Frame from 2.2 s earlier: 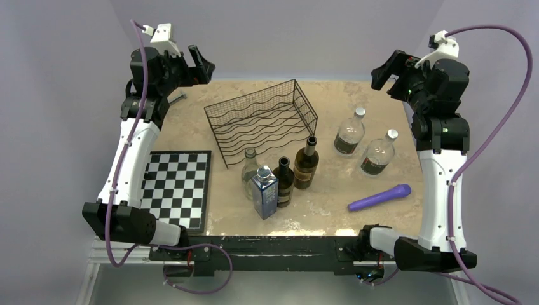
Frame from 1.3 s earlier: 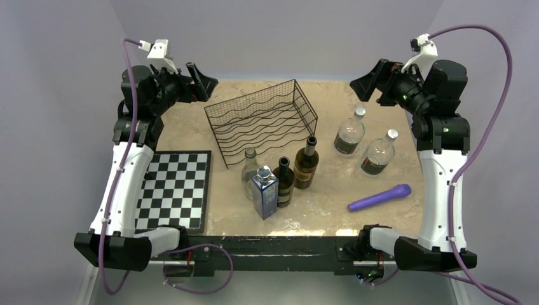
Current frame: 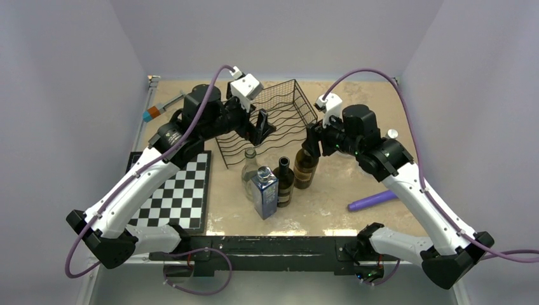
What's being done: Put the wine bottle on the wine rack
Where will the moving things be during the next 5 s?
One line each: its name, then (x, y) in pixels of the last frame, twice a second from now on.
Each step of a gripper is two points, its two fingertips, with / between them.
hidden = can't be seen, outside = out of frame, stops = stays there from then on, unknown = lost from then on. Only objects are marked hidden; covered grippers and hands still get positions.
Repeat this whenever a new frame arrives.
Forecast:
brown wine bottle with silver neck: (307, 165) (306, 165) (315, 142) (323, 124) (318, 129) (320, 129) (320, 115) (316, 96) (312, 96) (306, 103) (303, 100)
robot's left gripper: (257, 109)/(276, 127) (264, 105)/(283, 123) (268, 93)/(286, 113) (298, 94)/(309, 116) (325, 115)/(325, 140) (330, 123)/(330, 146) (330, 108)/(333, 133) (317, 75)/(321, 100) (316, 77)/(314, 96) (314, 85)/(311, 103) (311, 81)/(311, 101)
robot's right gripper: (303, 145)/(317, 135) (303, 145)/(309, 140) (311, 136)/(318, 132) (330, 97)/(339, 93) (334, 98)/(342, 95) (333, 93)/(341, 90) (330, 93)/(353, 85) (340, 92)/(371, 83) (328, 112)/(343, 108) (326, 129)/(345, 122) (320, 131)/(333, 126)

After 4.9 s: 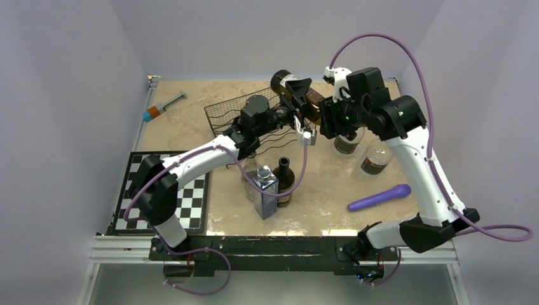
brown wine bottle with silver neck: (303, 99) (303, 100) (306, 96) (319, 93) (329, 102) (318, 144) (318, 154) (318, 153) (309, 148) (302, 141) (301, 132)
robot's left gripper: (312, 81)/(311, 100) (311, 82)/(310, 102) (311, 81)/(311, 101) (307, 64)/(316, 88) (285, 34)/(308, 59) (250, 42)/(279, 57) (202, 87)/(227, 81) (201, 119)/(223, 111) (204, 129)/(226, 122) (203, 134)/(221, 128) (205, 134)/(216, 130)
robot's right gripper: (321, 131)/(335, 125) (319, 132)/(329, 127) (321, 131)/(329, 128) (339, 111)/(349, 109) (335, 135)/(344, 134) (327, 173)/(334, 171) (326, 182)/(333, 181) (324, 181)/(332, 180) (314, 175)/(321, 174) (305, 168)/(311, 167) (302, 158)/(308, 158)

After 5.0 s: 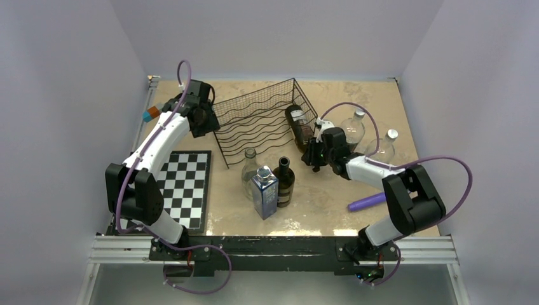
brown wine bottle with silver neck: (301, 131) (293, 123) (292, 118) stops
dark green wine bottle: (283, 184) (283, 184) (283, 184) (283, 184) (283, 184) (283, 184) (283, 184) (283, 184) (283, 183) (286, 181) (294, 172)
robot's left gripper: (205, 134)/(216, 130) (206, 135)/(217, 131) (206, 134)/(218, 130) (206, 128)/(218, 124) (206, 123)/(219, 119) (202, 97)/(223, 91) (218, 64)/(241, 63) (220, 64)/(242, 63) (217, 71)/(240, 70) (215, 72)/(239, 71) (230, 72)/(251, 74)
robot's right gripper: (302, 158)/(308, 158) (296, 151)/(301, 150) (294, 144)/(300, 143) (293, 139)/(303, 139) (295, 133)/(312, 133) (300, 119)/(319, 117) (287, 140)/(298, 127) (276, 164)/(283, 147) (276, 176)/(282, 160) (277, 168)/(280, 161) (287, 159)/(292, 152)

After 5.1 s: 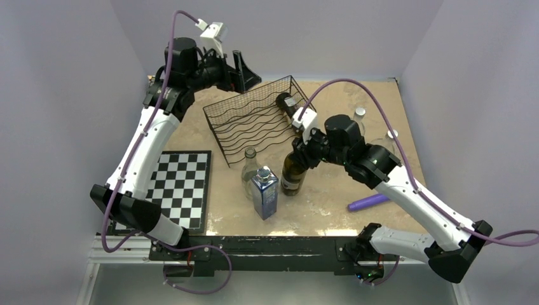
dark green wine bottle: (295, 171) (319, 144) (332, 127) (322, 120) (318, 121) (316, 121) (313, 112) (309, 94) (305, 97) stops
robot's left gripper: (241, 74)/(261, 79) (289, 77)/(296, 91) (320, 105)/(321, 122) (319, 119)/(318, 138) (316, 127)/(314, 145) (315, 127)/(313, 143) (310, 117)/(312, 137) (293, 85)/(300, 110) (296, 77)/(296, 100) (301, 73)/(299, 93) (304, 72)/(302, 92)
robot's right gripper: (290, 155)/(295, 149) (326, 122)/(334, 119) (351, 101)/(360, 103) (348, 92)/(355, 94) (342, 92)/(349, 95) (339, 89)/(346, 92) (328, 82)/(342, 87) (348, 83)/(373, 86) (342, 97)/(365, 95) (330, 116)/(347, 115) (320, 126)/(335, 123)

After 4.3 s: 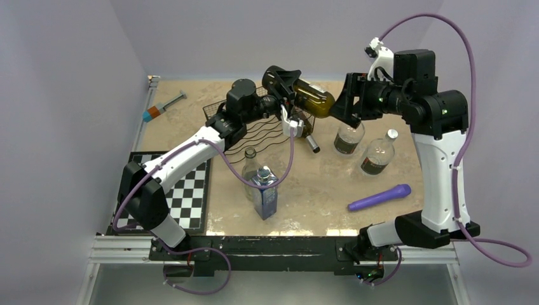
dark green wine bottle: (305, 95) (303, 96) (302, 96) (301, 96) (307, 91) (326, 79) (316, 111) (298, 149) (300, 158) (295, 152) (288, 143)
robot's left gripper: (301, 73)/(299, 93) (303, 72)/(302, 92) (307, 75)/(305, 94) (304, 74)/(302, 94) (305, 75)/(303, 94) (306, 62)/(309, 86) (279, 39)/(297, 63) (202, 33)/(234, 38) (188, 86)/(211, 76) (197, 115)/(217, 103) (201, 129)/(220, 118)
robot's right gripper: (330, 111)/(349, 110) (322, 125)/(338, 122) (316, 131)/(330, 126) (318, 132)/(325, 129) (320, 131)/(328, 128) (335, 117)/(344, 115) (329, 144)/(337, 142) (314, 176)/(321, 173) (316, 185)/(322, 182) (309, 180)/(316, 177) (297, 173)/(303, 171)

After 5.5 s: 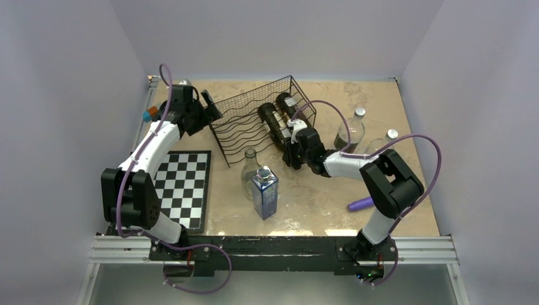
dark green wine bottle: (277, 131) (269, 124) (266, 123) (272, 124) stops
blue square bottle: (264, 193) (264, 193) (264, 193) (264, 193) (264, 193) (264, 193) (264, 193) (264, 193) (267, 191) (277, 185) (292, 171)
robot's left gripper: (203, 127)/(222, 116) (206, 126)/(224, 115) (206, 125)/(224, 115) (205, 123)/(223, 114) (191, 101)/(214, 95) (211, 88)/(230, 90) (219, 108)/(237, 113) (198, 112)/(221, 115) (186, 118)/(212, 121) (190, 119)/(215, 123) (223, 128)/(237, 144)
robot's right gripper: (284, 158)/(290, 156) (277, 151)/(283, 149) (273, 150)/(282, 147) (271, 145)/(289, 140) (280, 124)/(302, 114) (281, 153)/(295, 132) (265, 176)/(279, 151) (254, 184)/(274, 161) (253, 190)/(269, 173) (262, 186)/(276, 172) (295, 161)/(312, 150)

